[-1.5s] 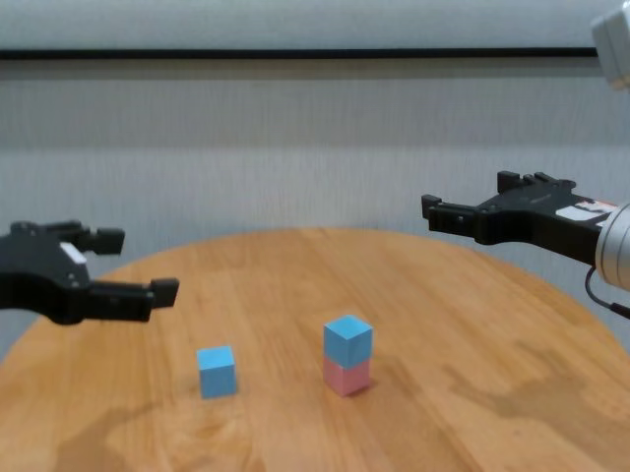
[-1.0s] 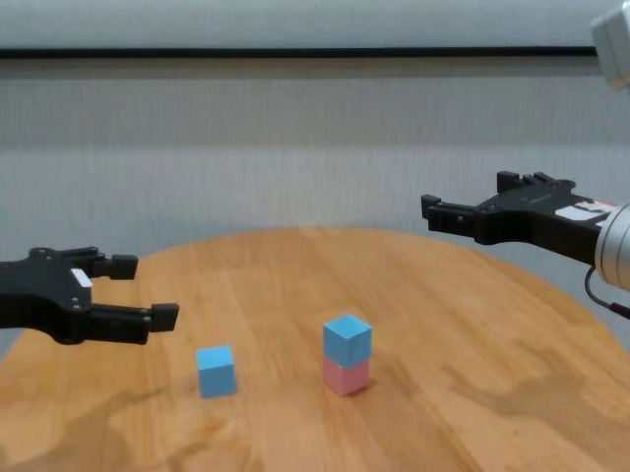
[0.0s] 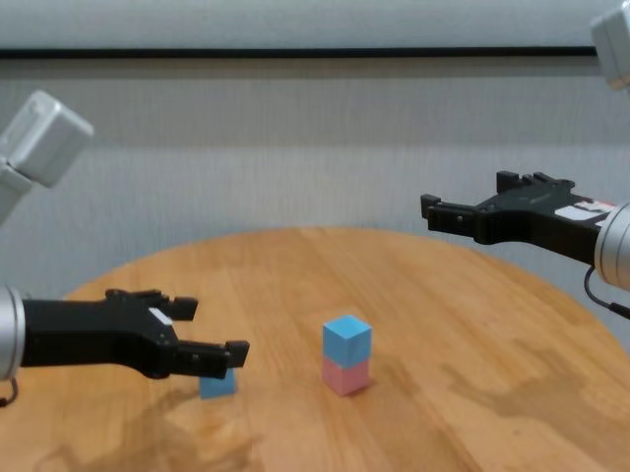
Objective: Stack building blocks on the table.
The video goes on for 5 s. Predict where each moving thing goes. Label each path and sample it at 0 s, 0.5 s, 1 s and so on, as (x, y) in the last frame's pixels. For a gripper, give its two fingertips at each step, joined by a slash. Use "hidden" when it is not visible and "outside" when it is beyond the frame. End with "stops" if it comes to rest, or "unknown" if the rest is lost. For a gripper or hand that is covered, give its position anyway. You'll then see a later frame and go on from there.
light blue cube: (216, 372) (216, 372) (216, 372) (216, 372) (216, 372) (216, 372) (216, 372) (216, 372) (216, 372) (218, 370) (250, 332)
robot's left gripper: (188, 297)/(235, 336) (186, 315)/(234, 351) (194, 323)/(243, 358) (200, 330)/(249, 365) (202, 339)/(250, 376) (205, 343)/(253, 379) (209, 340)/(257, 374) (211, 341)/(256, 372) (215, 346)/(248, 368) (217, 337)/(243, 355) (232, 286)/(259, 304)

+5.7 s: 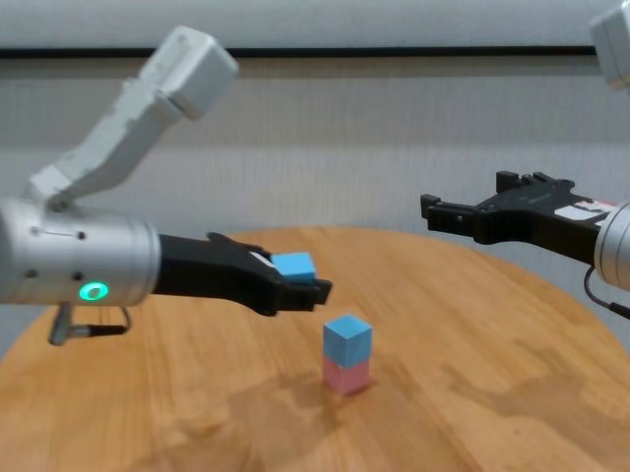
light blue cube: (294, 278) (331, 281) (340, 289) (339, 295) (347, 300) (356, 305) (357, 308) (354, 308) stops
robot's left gripper: (298, 251)/(327, 271) (332, 255)/(362, 276) (336, 266)/(365, 287) (337, 268)/(366, 289) (346, 272)/(376, 293) (354, 280)/(383, 302) (354, 283)/(384, 304) (351, 284)/(381, 304) (348, 281)/(382, 303) (340, 259)/(390, 290) (308, 197)/(367, 227)

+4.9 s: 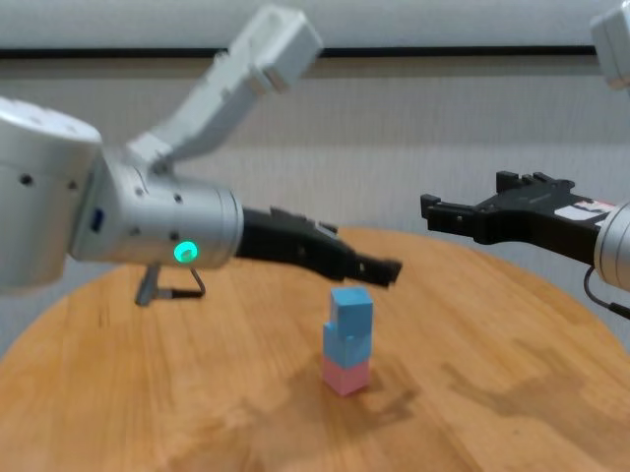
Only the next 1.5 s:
robot's left gripper: (320, 212)/(379, 243) (239, 159)/(300, 187) (190, 159)/(252, 189) (194, 160)/(255, 190)

